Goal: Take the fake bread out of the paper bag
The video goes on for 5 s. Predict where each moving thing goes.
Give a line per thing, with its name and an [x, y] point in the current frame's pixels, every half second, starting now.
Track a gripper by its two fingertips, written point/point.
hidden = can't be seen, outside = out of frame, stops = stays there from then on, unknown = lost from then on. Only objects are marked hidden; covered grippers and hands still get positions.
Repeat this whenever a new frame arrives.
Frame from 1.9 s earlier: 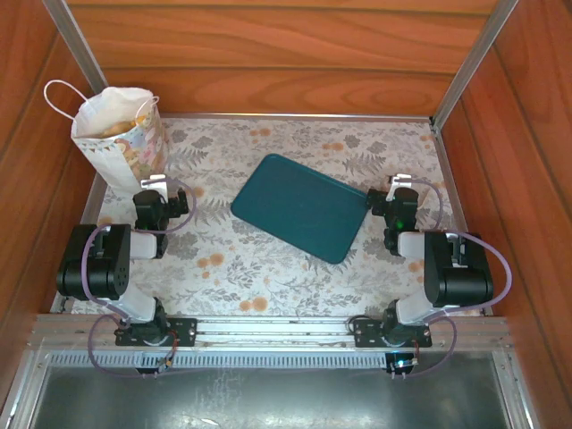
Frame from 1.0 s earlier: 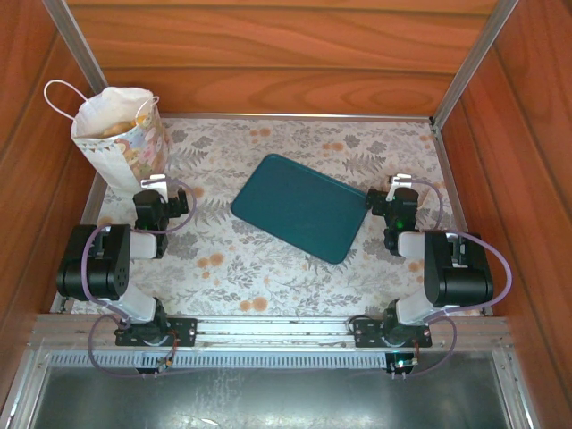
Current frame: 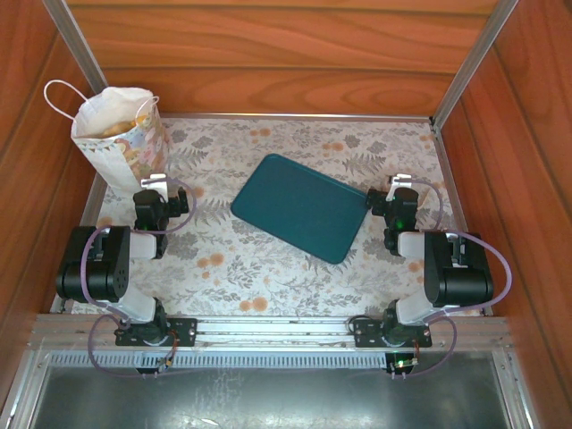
teal tray: [300, 208] [300, 208] [300, 208] [300, 208] [300, 208] [300, 208] [300, 208] [300, 208] [302, 211] [310, 218] [321, 228]
robot's left gripper: [151, 189]/[182, 188] [151, 190]/[183, 190] [137, 193]/[169, 187] [121, 188]/[154, 175] [116, 188]/[148, 172] [125, 183]/[157, 169] [124, 186]/[157, 173] [122, 193]/[156, 181] [123, 197]/[157, 184] stops
robot's right gripper: [372, 188]/[401, 192] [370, 188]/[399, 191] [369, 188]/[399, 191] [338, 165]/[363, 170] [270, 207]/[294, 213] [266, 233]/[291, 235] [298, 250]/[313, 244] [270, 238]/[276, 227] [279, 241]/[280, 238] [310, 262]/[310, 262] [321, 273]/[321, 272]

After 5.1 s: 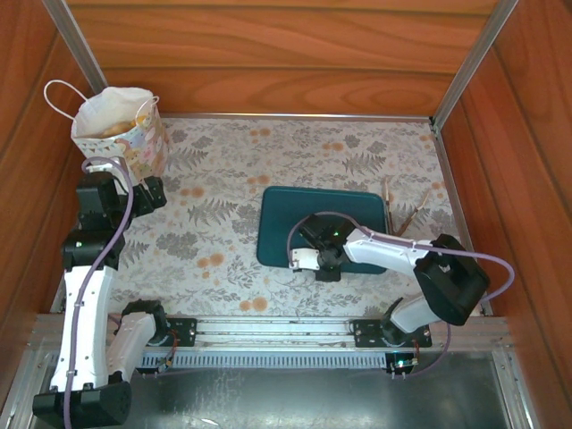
patterned paper bag: [122, 141] [122, 141] [125, 142] [140, 148] [155, 153] [174, 160] [209, 173] [231, 189] [236, 197] stops
curved croissant: [117, 131] [117, 131] hidden hidden hidden hidden hidden [256, 224] [271, 237] stops
robot's left gripper: [125, 191]/[160, 180] [116, 183]/[153, 172] [100, 121]/[140, 113] [133, 106]/[156, 106] [186, 119]/[186, 120] [231, 160]/[231, 160] [271, 187]/[271, 187] [286, 200]/[303, 208] [303, 197]/[319, 211] [247, 177]/[273, 197] [181, 189]/[214, 184]
robot's right gripper: [320, 271]/[320, 270] [316, 271]/[315, 252] [296, 241]/[307, 214] [264, 198]/[290, 185] [280, 171]/[301, 184] [290, 182]/[311, 199] [305, 186]/[324, 204] [324, 193]/[344, 213] [324, 193]/[342, 212] [314, 190]/[329, 207] [290, 164]/[302, 183]

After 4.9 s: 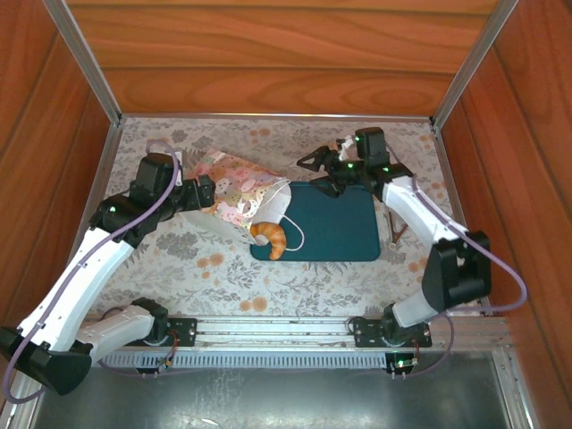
patterned paper bag: [236, 197] [235, 195] [221, 195] [211, 198] stops
curved croissant: [271, 237] [271, 236] [259, 234] [251, 236] stops
robot's left gripper: [181, 189]/[214, 184] [182, 190]/[214, 185] [173, 192]/[207, 186] [166, 192]/[200, 186] [192, 188]/[221, 187] [222, 184]/[250, 191] [217, 178]/[246, 188] stops
robot's right gripper: [297, 164]/[309, 183] [266, 173]/[274, 186] [249, 171]/[249, 171] [231, 177]/[233, 179] [267, 154]/[284, 170] [384, 204]/[408, 227] [386, 215]/[412, 230] [384, 218]/[411, 228] [385, 218]/[411, 225] [391, 218]/[403, 221] [381, 203]/[396, 207]

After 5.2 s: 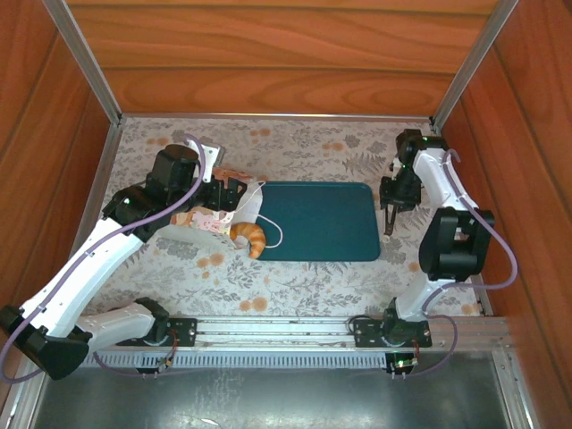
metal tongs with pale tips: [392, 199] [397, 206] [395, 208] [393, 212] [391, 213] [391, 213] [392, 212] [397, 203] [382, 195] [326, 213] [287, 235]
robot's left gripper: [216, 177]/[246, 187] [217, 176]/[247, 185] [218, 176]/[247, 185] [255, 189]/[274, 199] [262, 189]/[267, 193] [264, 190]/[265, 191] [263, 190]/[265, 191] [263, 190]/[265, 191] [262, 188]/[264, 189] [260, 185]/[262, 186] [259, 185]/[259, 185]
robot's right gripper: [383, 208]/[397, 211] [387, 217]/[400, 220] [385, 218]/[401, 220] [380, 223]/[402, 227] [378, 223]/[405, 229] [375, 228]/[404, 237] [378, 226]/[401, 232] [386, 217]/[404, 222] [387, 202]/[402, 206] [323, 229]/[335, 230] [291, 246]/[304, 245]

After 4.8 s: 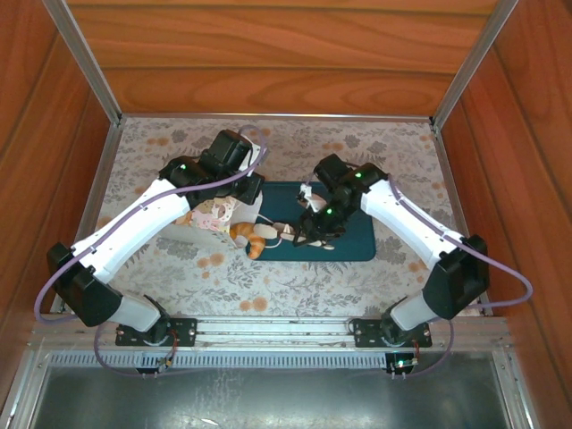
curved croissant: [250, 238] [250, 238] [255, 231] [319, 220] [355, 212] [356, 202] [356, 202] [356, 202] hidden hidden hidden
straight croissant: hidden hidden [223, 228] [223, 227] [220, 228] [219, 228] [216, 231] [214, 233] [213, 231] [213, 228] [208, 228]
metal tongs with pale tips: [291, 235] [280, 236] [284, 235] [339, 228] [367, 217] [357, 209] [314, 215] [272, 222] [260, 216] [249, 211] [242, 212]
robot's left gripper: [259, 185]/[260, 185] [259, 185]/[260, 185] [258, 184]/[258, 184] [248, 177]/[248, 177] [236, 176]/[236, 176] [236, 175]/[236, 176] [233, 175]/[234, 175] [215, 176]/[216, 176] [214, 176]/[214, 176] [212, 175]/[213, 175] [207, 173]/[208, 173]
robot's right gripper: [295, 245]/[308, 244] [283, 246]/[295, 245] [287, 245]/[296, 243] [334, 238]/[344, 238] [365, 227]/[376, 228] [362, 218]/[377, 218] [360, 206]/[376, 207] [277, 233]/[289, 232] [254, 251]/[265, 247] [261, 241]/[272, 235] [238, 216]/[249, 211]

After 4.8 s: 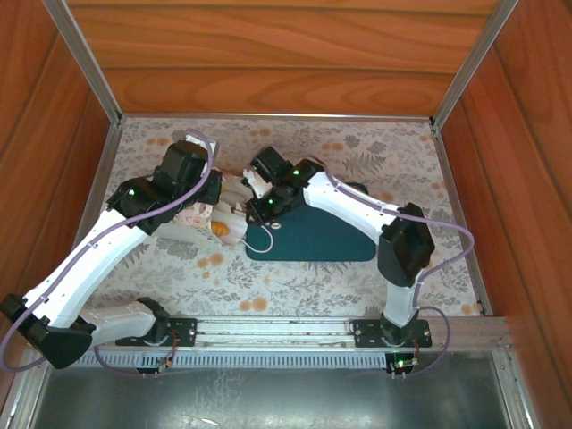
straight croissant: [213, 226] [202, 230] [193, 232] [192, 231] [191, 230] [193, 228] [208, 221] [275, 228] [342, 235] [353, 238] [352, 232]
metal tongs with pale tips: [242, 208] [242, 217] [240, 225] [236, 226] [232, 228] [233, 232] [254, 241] [303, 254] [351, 266] [353, 265] [348, 257]
robot's left gripper: [212, 175]/[212, 175] [201, 175]/[201, 175] [194, 180]/[194, 180] stops
robot's right gripper: [248, 222]/[259, 217] [242, 222]/[253, 217] [250, 243]/[258, 230] [241, 246]/[247, 233] [240, 245]/[245, 230] [246, 246]/[249, 235] [264, 251]/[270, 244] [311, 260]/[318, 257] [345, 276]/[354, 281] [347, 271]/[354, 279] [340, 262]/[350, 273]

